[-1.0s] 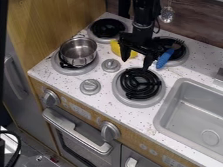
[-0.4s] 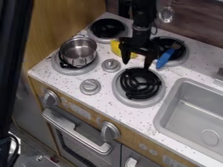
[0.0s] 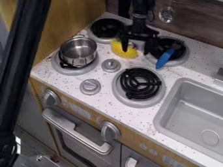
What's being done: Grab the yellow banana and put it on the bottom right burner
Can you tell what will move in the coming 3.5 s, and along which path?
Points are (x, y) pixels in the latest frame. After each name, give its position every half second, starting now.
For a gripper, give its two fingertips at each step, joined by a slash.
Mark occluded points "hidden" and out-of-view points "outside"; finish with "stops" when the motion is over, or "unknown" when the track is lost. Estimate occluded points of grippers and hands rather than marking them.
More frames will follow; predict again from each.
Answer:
yellow banana: (123, 51) (123, 51) (123, 51) (119, 54) (122, 58) (129, 66) (136, 73) (142, 79)
black robot gripper: (125, 52)/(145, 55) (117, 48)/(136, 49) (111, 49)/(129, 50) (110, 56)/(125, 57) (113, 60)/(128, 62) (118, 66)/(136, 70) (123, 71)/(144, 77) (127, 76)/(150, 83)

